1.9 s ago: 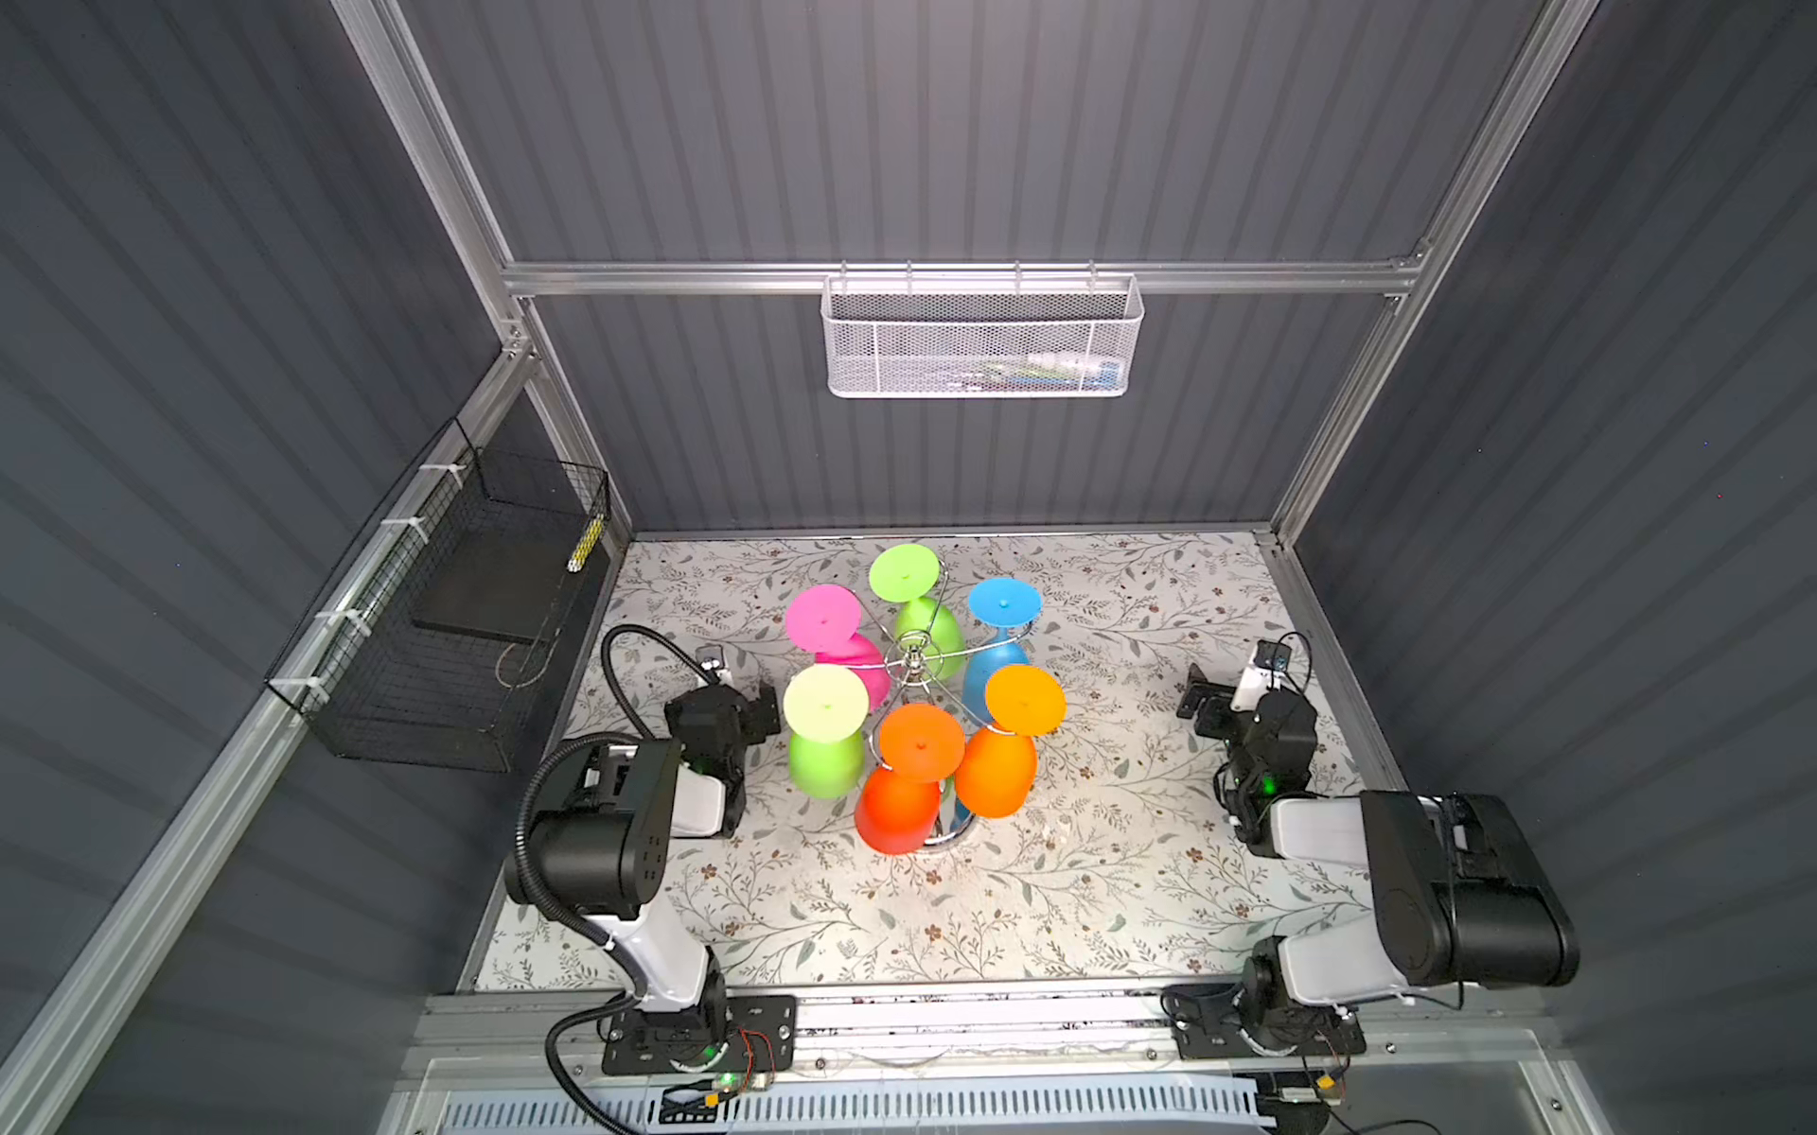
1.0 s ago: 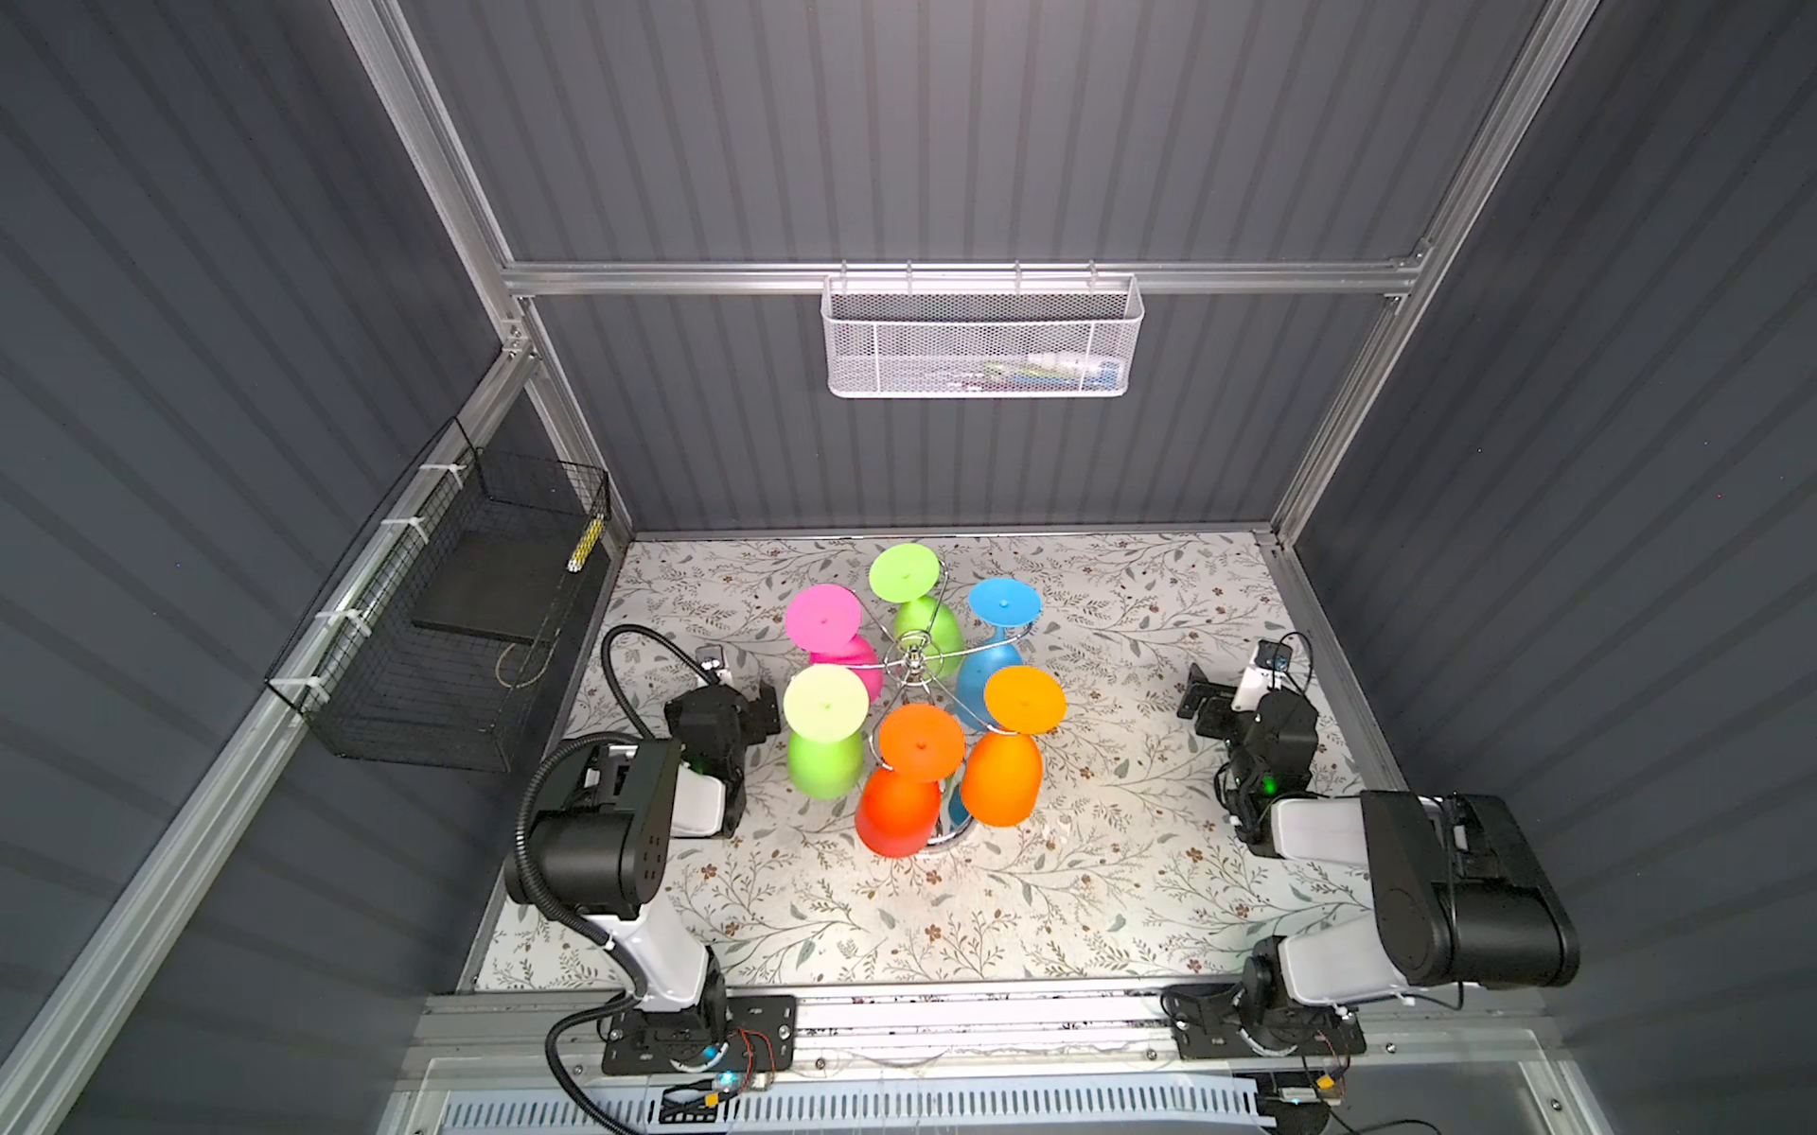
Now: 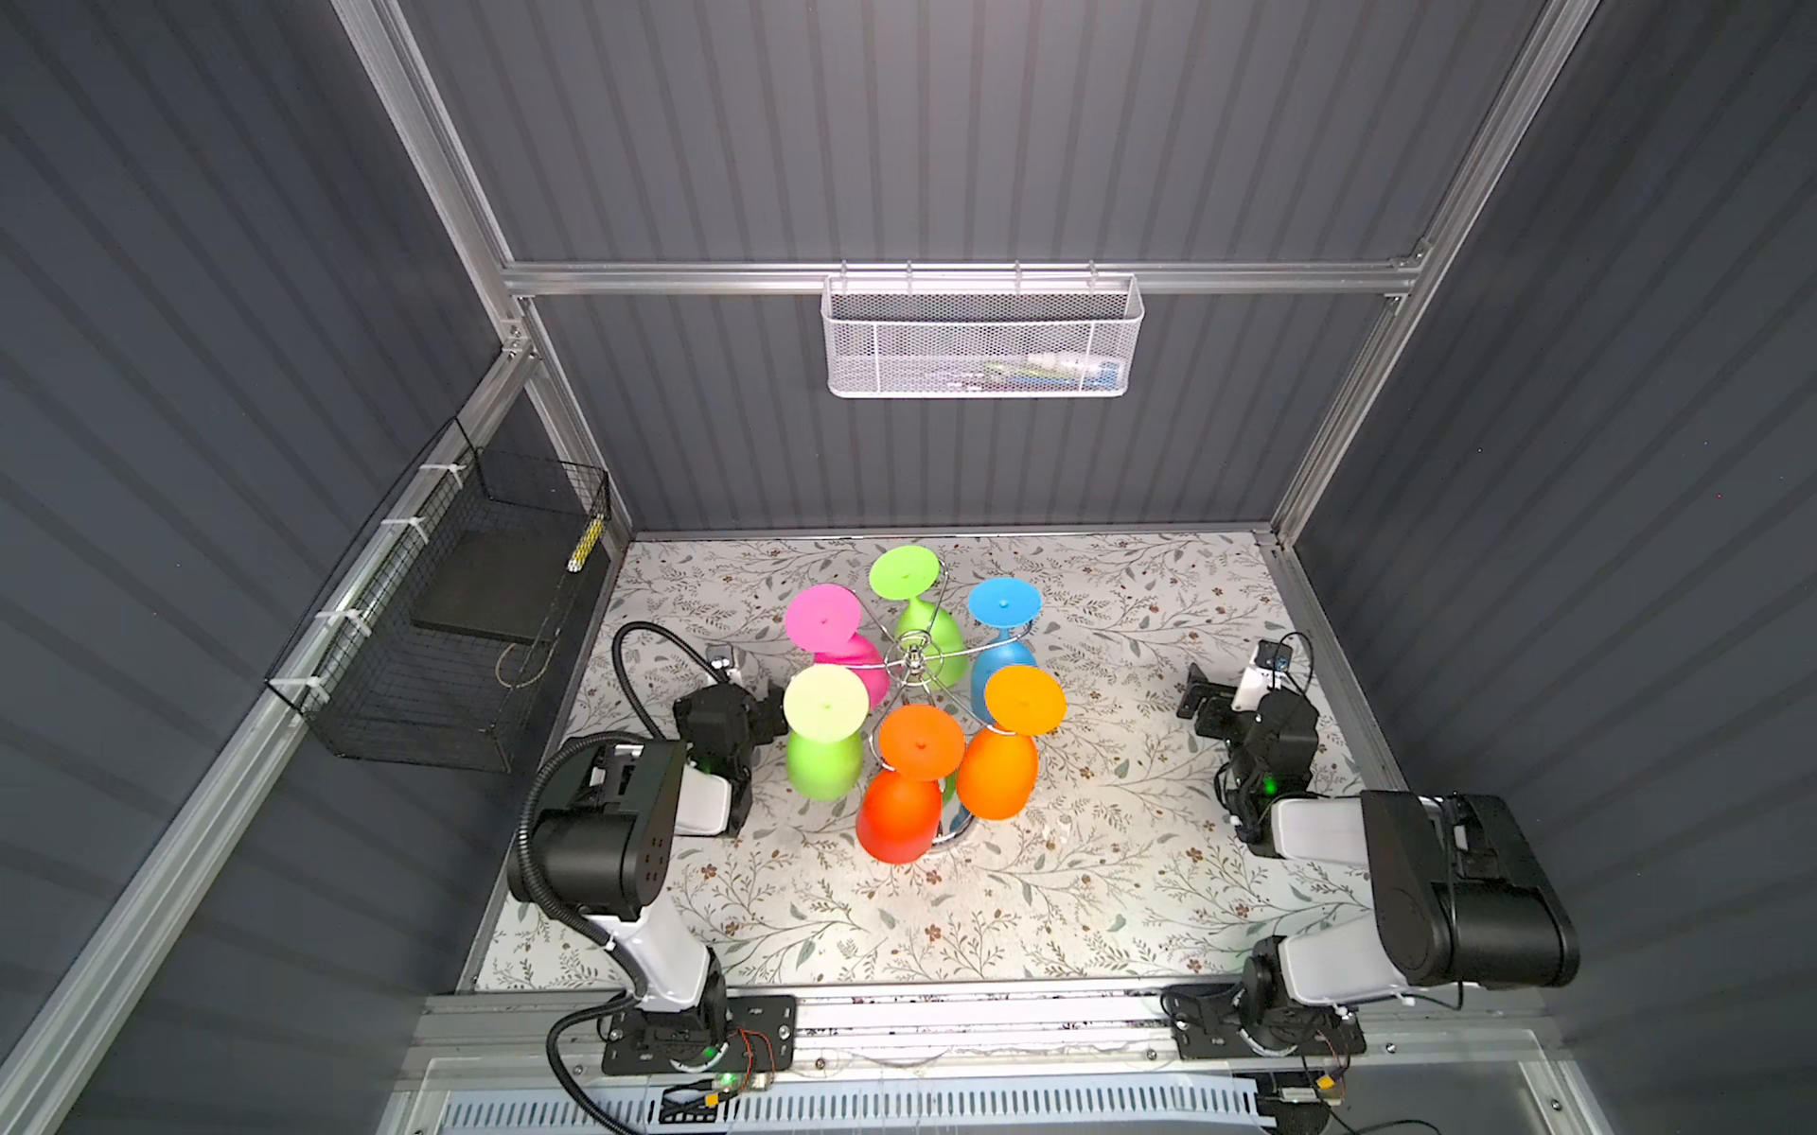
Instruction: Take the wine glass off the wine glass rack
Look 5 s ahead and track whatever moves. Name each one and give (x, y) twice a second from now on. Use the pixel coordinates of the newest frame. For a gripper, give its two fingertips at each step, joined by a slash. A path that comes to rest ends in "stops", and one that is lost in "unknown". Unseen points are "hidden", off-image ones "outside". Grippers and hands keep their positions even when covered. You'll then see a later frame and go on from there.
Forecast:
orange wine glass: (1008, 746) (1011, 749) (1011, 749) (1008, 746) (1008, 746) (1009, 748) (1011, 749) (995, 751) (979, 754) (951, 735) (937, 664)
chrome wine glass rack: (920, 721) (920, 721) (920, 721) (920, 721) (920, 721) (920, 721) (920, 721) (920, 721) (916, 719) (897, 701) (872, 658)
red wine glass: (906, 783) (906, 783) (906, 780) (906, 783) (906, 783) (906, 782) (906, 781) (898, 787) (886, 790) (857, 760) (866, 707)
light green wine glass: (826, 732) (826, 732) (826, 732) (826, 732) (826, 732) (826, 732) (826, 732) (824, 732) (821, 730) (801, 704) (798, 670)
pink wine glass: (837, 647) (837, 647) (837, 647) (837, 647) (837, 647) (837, 647) (837, 647) (837, 647) (835, 645) (818, 621) (784, 596)
green wine glass: (920, 613) (920, 613) (920, 613) (920, 613) (920, 613) (920, 613) (920, 613) (920, 613) (916, 611) (900, 593) (855, 556)
blue wine glass: (999, 650) (999, 650) (999, 650) (999, 650) (999, 650) (999, 650) (999, 650) (999, 650) (999, 650) (974, 630) (931, 576)
robot's left gripper: (701, 692)/(768, 684) (687, 676)/(755, 665) (663, 670)/(730, 651) (673, 724)/(733, 685) (715, 783)/(767, 738) (781, 834)/(821, 796) (801, 845)/(837, 808) (804, 844)/(837, 806) (808, 832)/(839, 793) (808, 825)/(837, 788) (812, 807)/(841, 771)
robot's right gripper: (1192, 668)/(1262, 680) (1195, 649)/(1267, 660) (1208, 602)/(1273, 630) (1114, 667)/(1161, 691) (1060, 737)/(1097, 744) (1043, 747)/(1073, 752) (1002, 812)/(1031, 792) (967, 853)/(996, 814) (950, 849)/(981, 805) (929, 825)/(962, 783) (920, 771)/(956, 737)

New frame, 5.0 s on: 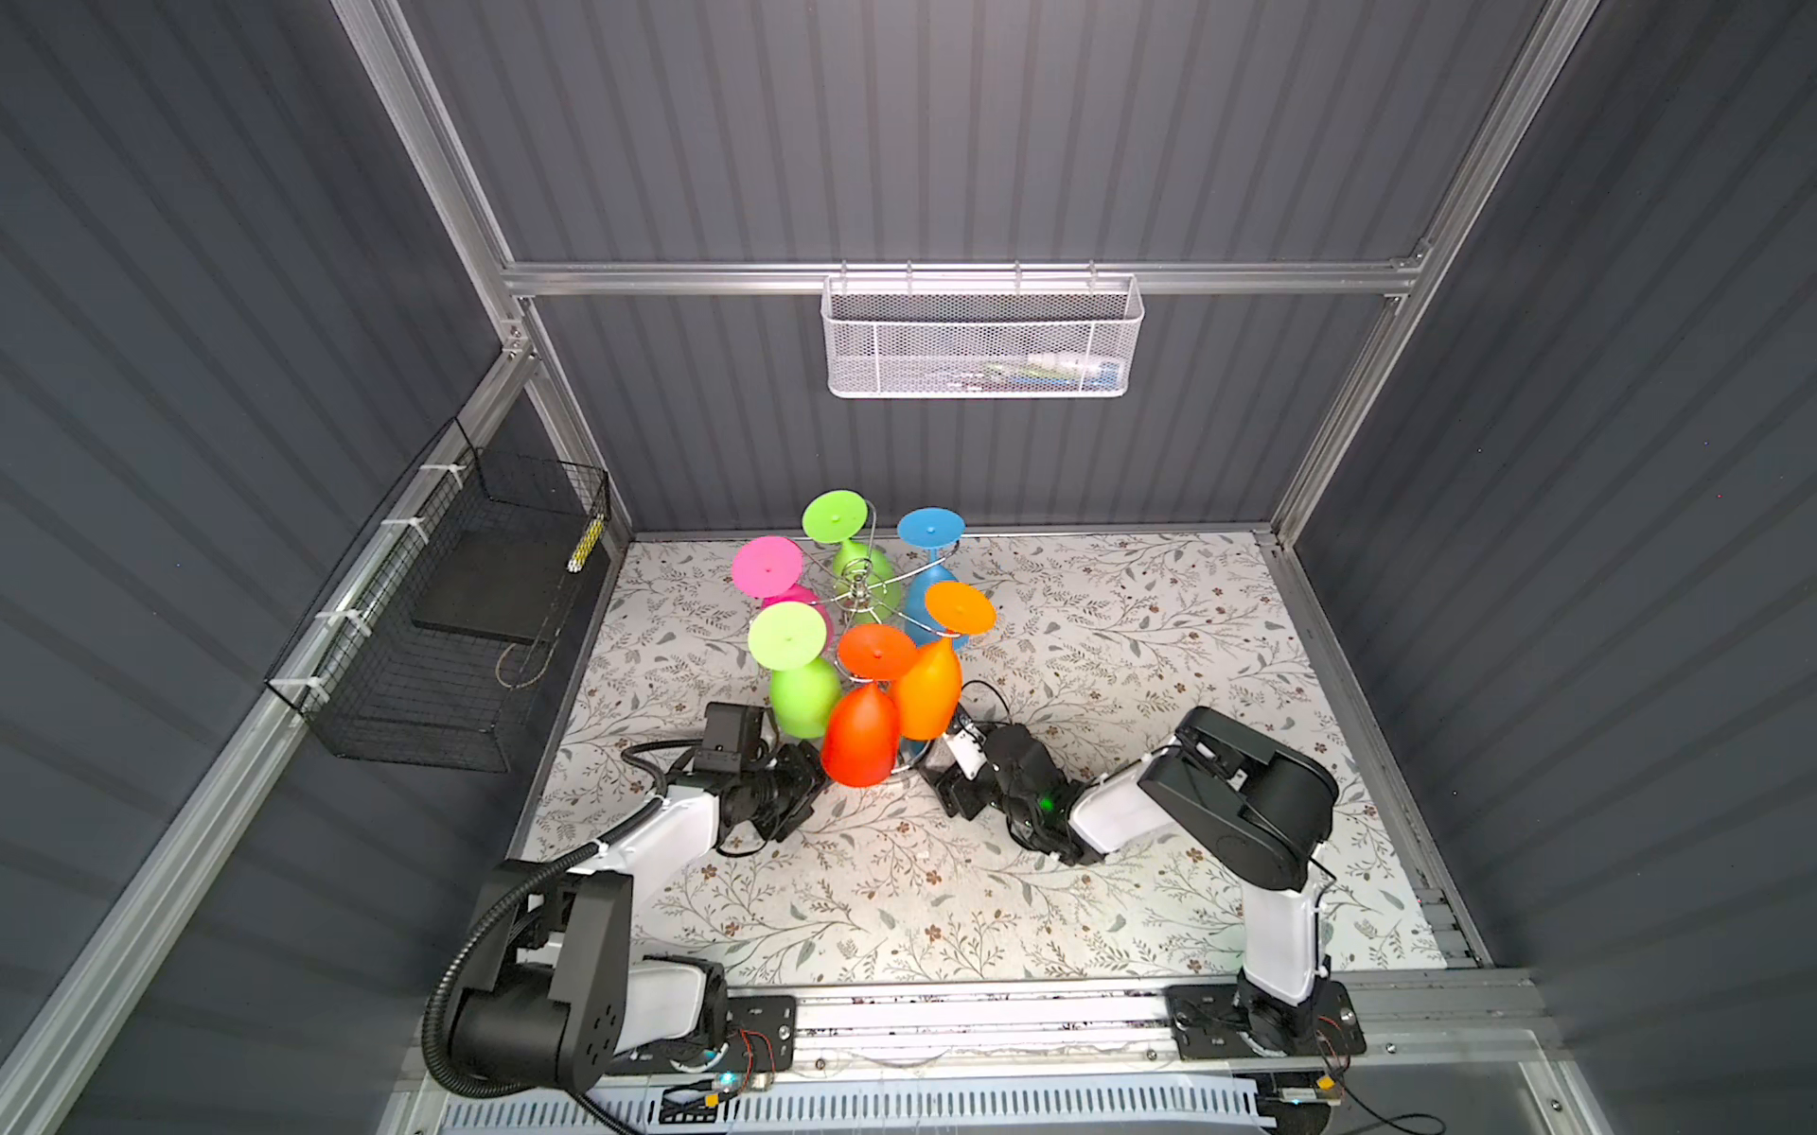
orange wine glass: (937, 664) (926, 630) (915, 599) (907, 584) (905, 590) (904, 595) (908, 601) (914, 607) stops
chrome wine glass rack: (872, 658) (861, 642) (852, 630) stops
red wine glass: (866, 707) (857, 685) (849, 670) (843, 662) (836, 651) stops
light green wine glass: (798, 670) (787, 641) (777, 619) (771, 607) (766, 600) (765, 594) (765, 595) (761, 606) stops
pink wine glass: (784, 596) (769, 578) (758, 565) (754, 558) (756, 548) stops
green wine glass: (855, 556) (837, 542) (824, 531) (823, 526) (830, 520) stops
blue wine glass: (931, 576) (912, 558) (899, 545) stops
robot's left gripper: (812, 807)/(841, 771) (822, 778)/(840, 756) (822, 751)/(840, 731) (820, 735)/(839, 715) (819, 726)/(839, 706) (818, 712)/(837, 693) (816, 718)/(836, 698) (799, 753)/(826, 728) (788, 783)/(818, 755) (761, 821)/(801, 784) (721, 771)/(770, 739)
robot's right gripper: (920, 771)/(956, 737) (901, 754)/(936, 721) (884, 722)/(918, 696) (870, 709)/(906, 688) (866, 693)/(902, 678) (866, 683)/(903, 670) (872, 705)/(910, 690) (902, 735)/(941, 717) (948, 749)/(992, 731) (999, 722)/(1047, 712) (1011, 657)/(1061, 660)

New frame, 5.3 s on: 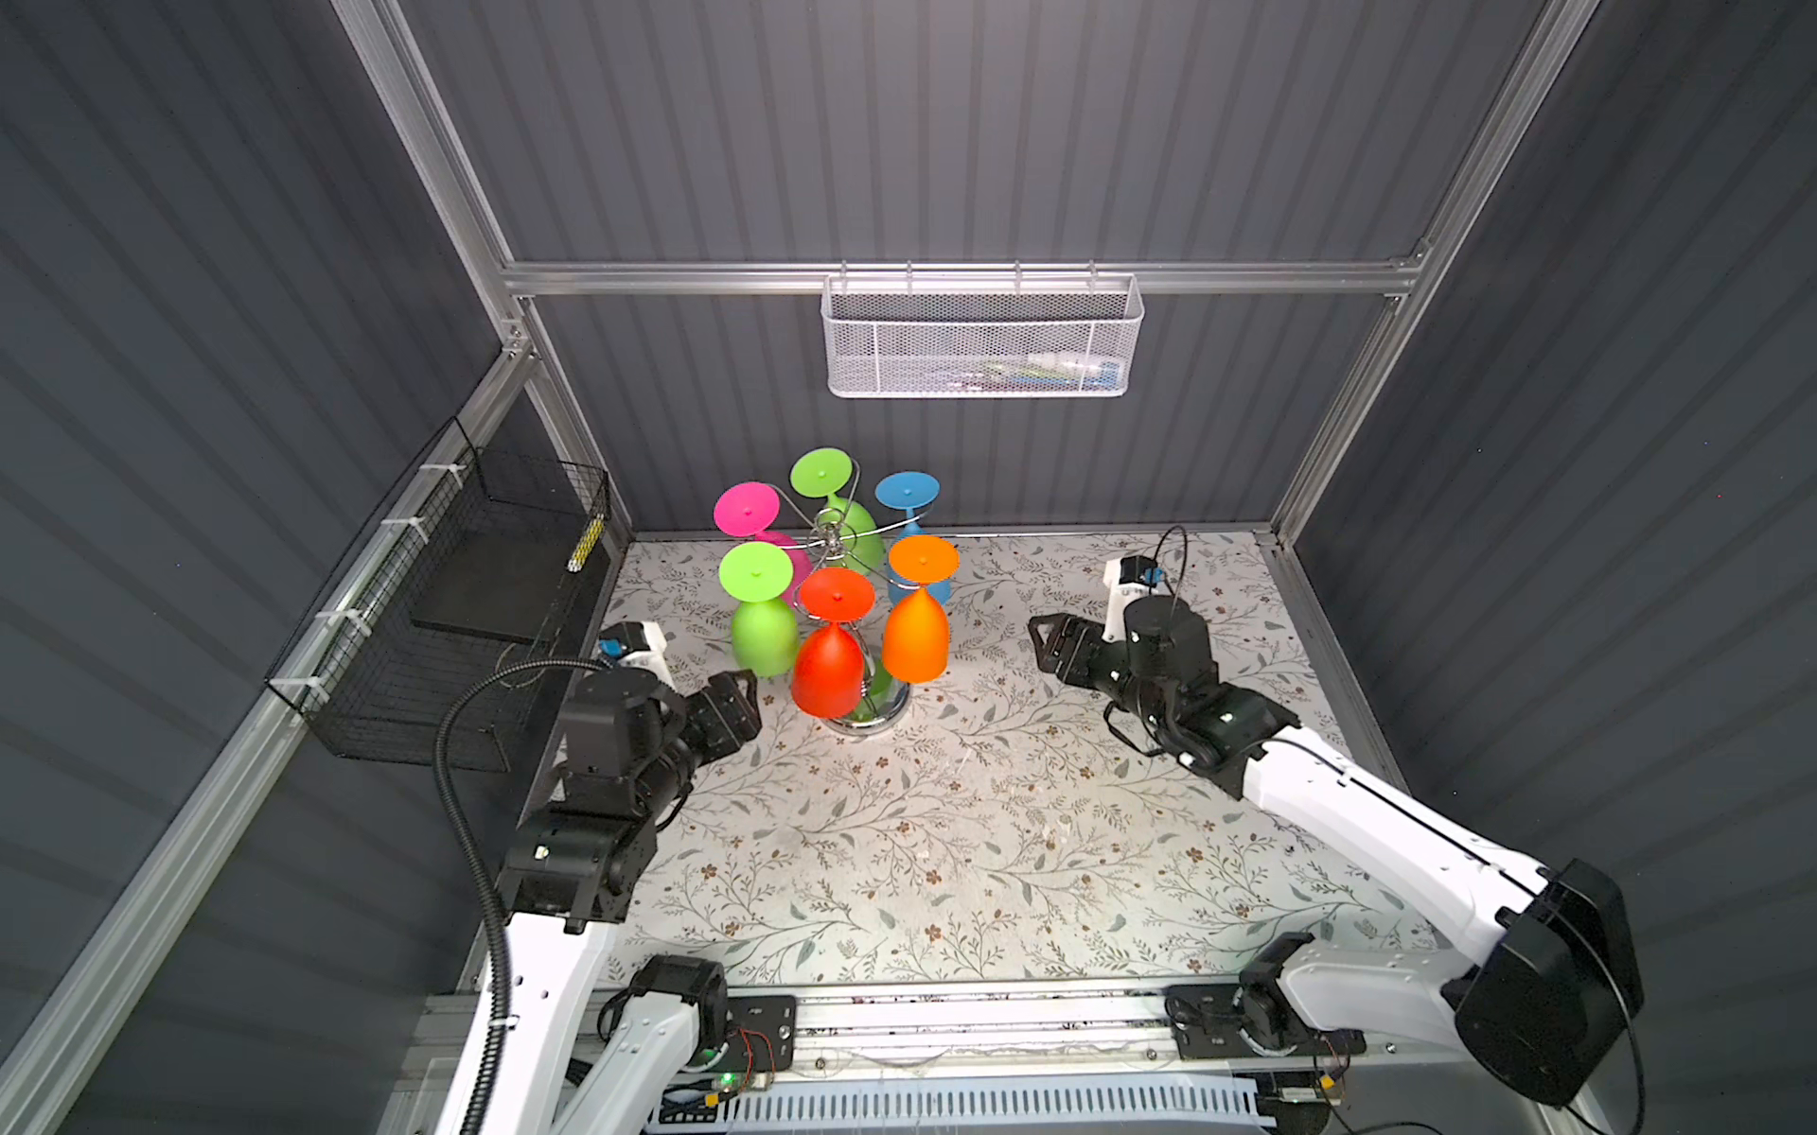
orange wine glass: (920, 610) (920, 610) (920, 610) (920, 610) (920, 608) (928, 599) (933, 593) (931, 593) (911, 604) (903, 585) (935, 568)
robot's left gripper: (696, 702)/(753, 677) (703, 580)/(770, 582) (777, 561)/(833, 589) (791, 580)/(844, 614) stops
robot's right gripper: (1032, 622)/(1078, 634) (1017, 594)/(1051, 615) (979, 570)/(999, 596) (959, 555)/(973, 577) (939, 551)/(946, 565) (940, 553)/(942, 556) (945, 548)/(947, 551) (943, 555)/(945, 556) (921, 562)/(922, 564) (913, 541)/(914, 543) (939, 515)/(939, 517)

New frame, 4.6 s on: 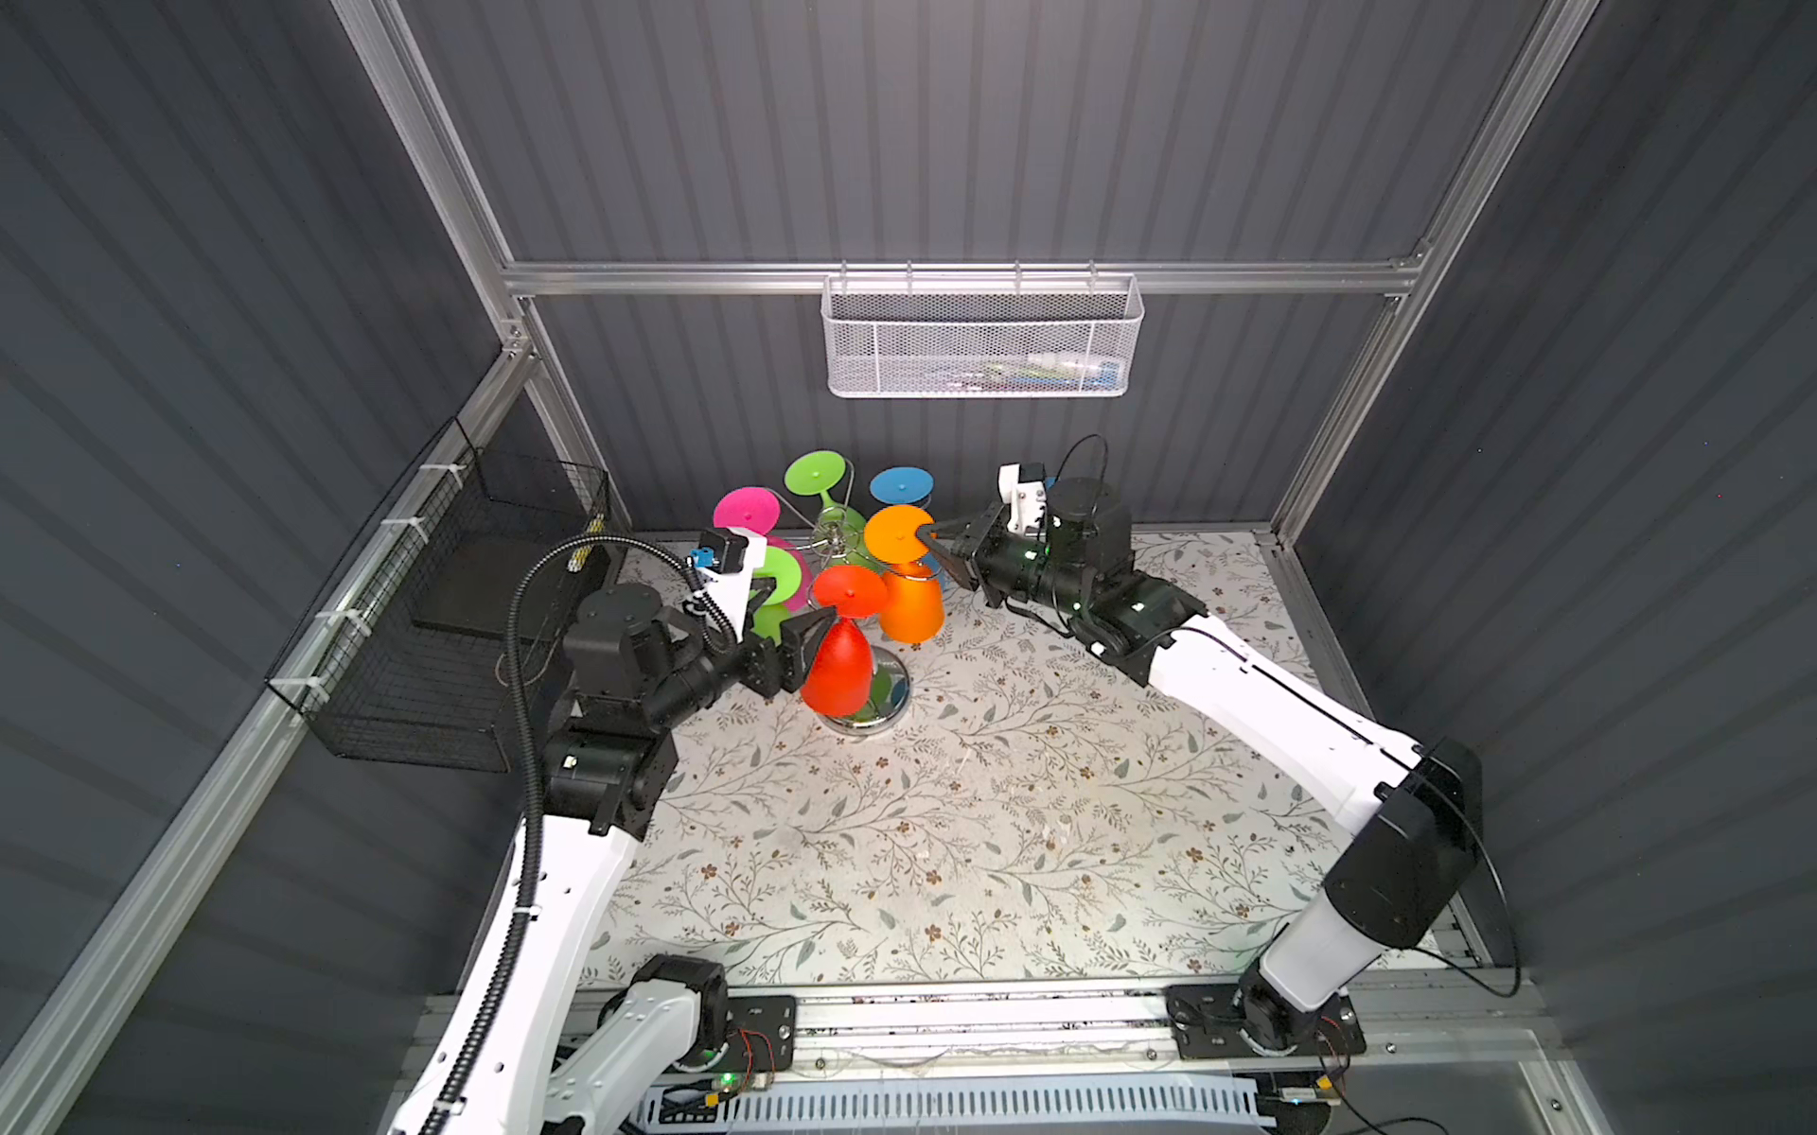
orange wine glass: (908, 576) (945, 565) (997, 560) (1054, 605) (1051, 608) (1046, 588) (1071, 566) (1093, 551) stops
robot's left gripper: (778, 583)/(834, 612) (783, 584)/(838, 612) (798, 588)/(851, 619) (813, 574)/(871, 594) (772, 571)/(821, 557) (812, 573)/(841, 548) (951, 578)/(983, 560) (980, 601)/(1005, 581) (985, 614)/(1008, 589) (1006, 623)/(1023, 604) (1018, 615)/(1020, 613)
robot's right gripper: (918, 532)/(919, 534) (943, 511)/(944, 513) (1010, 520)/(1011, 522) (1066, 584)/(1068, 585) (1033, 637)/(1035, 635) (1009, 672)/(1011, 669) (1028, 649)/(1031, 647) (1045, 640)/(1047, 637) stops

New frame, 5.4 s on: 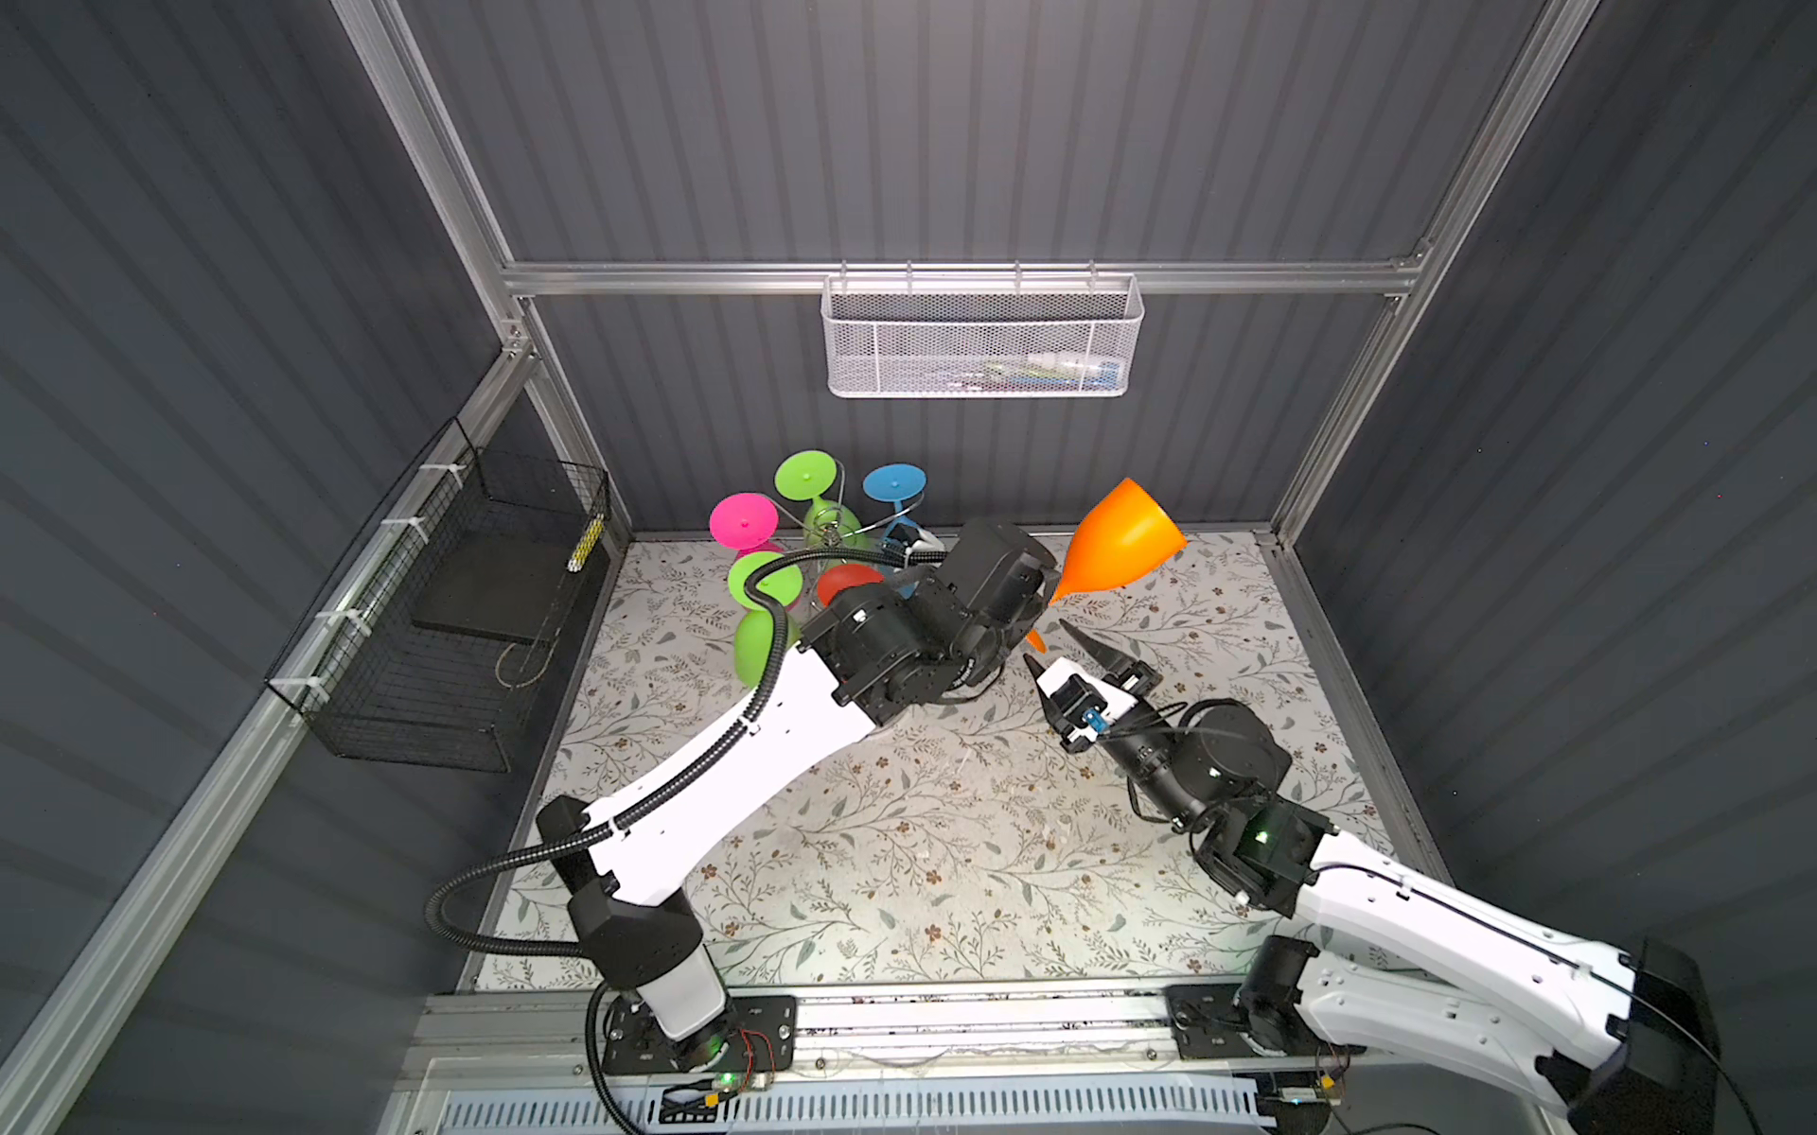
orange wine glass: (1110, 550) (1033, 489) (965, 443) (964, 464) (989, 481) (999, 479) (1018, 478) (1067, 477) (1190, 500) (1243, 548) (1268, 556)
robot's left gripper: (1008, 603)/(1010, 601) (912, 507)/(915, 506) (848, 451)/(851, 450) (878, 464)/(881, 463) (892, 464)/(895, 463) (898, 463)/(901, 463) (899, 460)/(902, 460) (860, 475)/(937, 468) (847, 489)/(927, 515) (857, 559)/(928, 600) (894, 585)/(957, 643)
robot's right gripper: (1026, 654)/(1060, 619) (1027, 651)/(1079, 601) (1055, 615)/(1103, 572) (1068, 528)/(1102, 504) (1065, 483)/(1085, 481) (1042, 473)/(1054, 477) (1030, 462)/(1031, 462) (1088, 467)/(1090, 467) (1187, 481)/(1189, 482) (1231, 509)/(1233, 509) (1248, 526)/(1250, 526)

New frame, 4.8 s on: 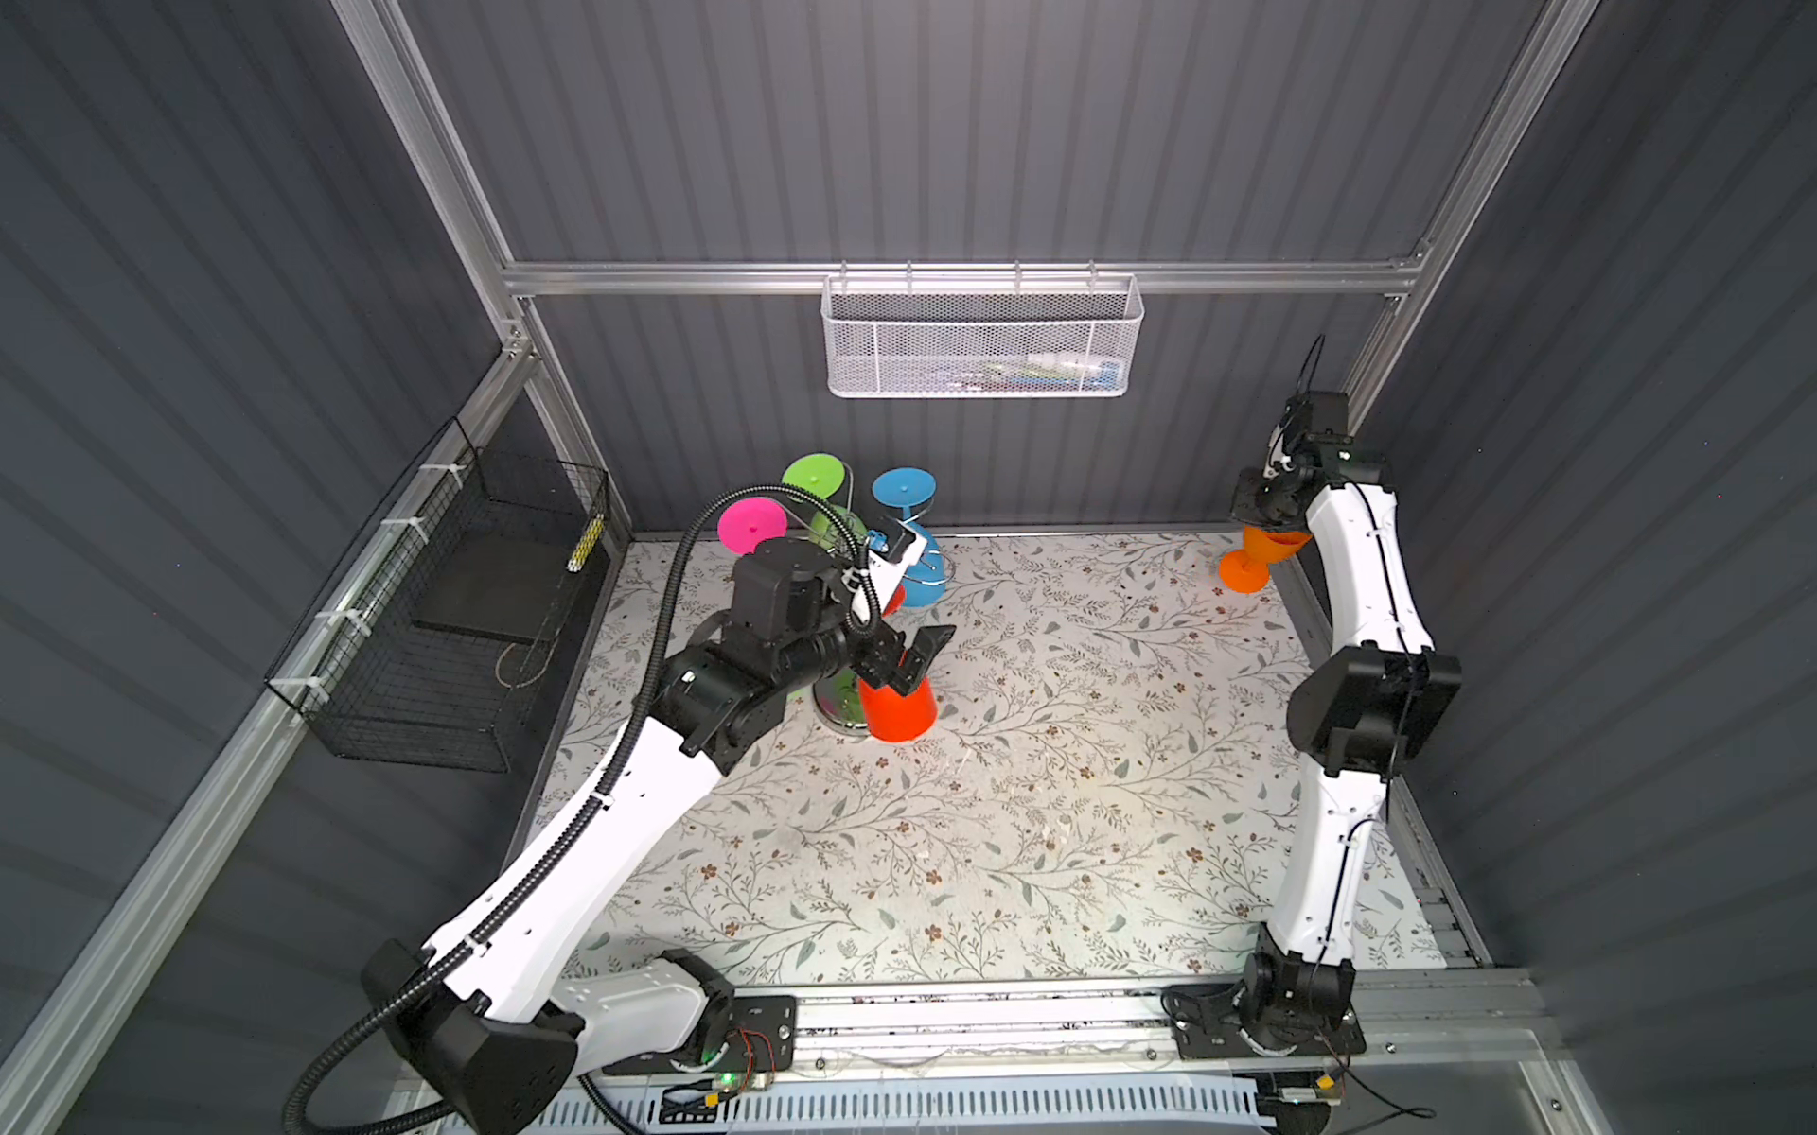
orange wine glass: (1263, 550) (1262, 558) (1249, 562) (1228, 559) (1226, 556) (1226, 556) hidden (1226, 556) stops
red wine glass: (889, 664) (848, 642) stops
robot's left gripper: (889, 579)/(954, 632) (897, 588)/(959, 646) (905, 590)/(964, 652) (906, 589)/(964, 655) (901, 580)/(961, 646) (842, 550)/(921, 603) (755, 553)/(848, 581) (678, 567)/(773, 573) (699, 568)/(790, 586) stops
robot's right gripper: (1248, 513)/(1250, 513) (1239, 532)/(1241, 533) (1230, 530)/(1238, 531) (1208, 519)/(1238, 522) (1202, 471)/(1250, 477) (1135, 488)/(1181, 503) (1047, 502)/(1070, 525) (952, 540)/(968, 559) (913, 559)/(928, 575) (890, 576)/(904, 591) (872, 580)/(883, 592)

